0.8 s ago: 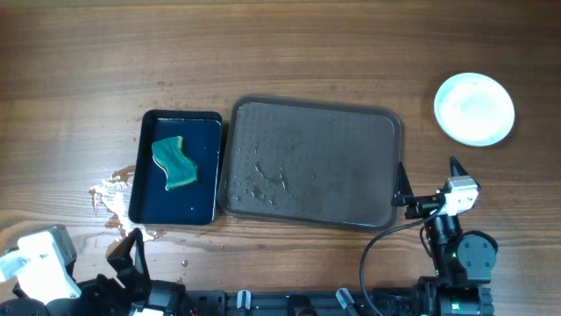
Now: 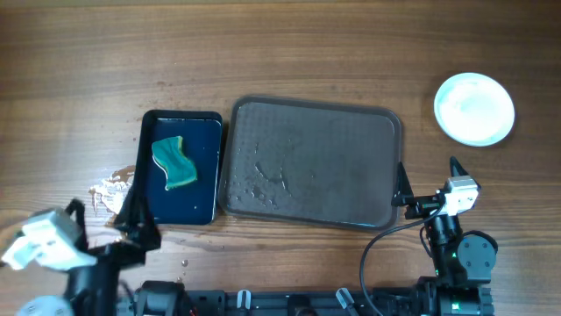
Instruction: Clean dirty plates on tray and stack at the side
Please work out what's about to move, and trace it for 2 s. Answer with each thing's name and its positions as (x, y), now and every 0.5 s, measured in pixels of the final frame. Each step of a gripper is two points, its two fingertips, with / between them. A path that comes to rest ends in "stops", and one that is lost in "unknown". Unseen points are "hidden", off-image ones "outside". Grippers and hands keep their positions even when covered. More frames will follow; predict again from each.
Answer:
robot's left gripper: (80, 200)/(136, 185) (133, 161)/(177, 156) (154, 169)/(193, 164) stops

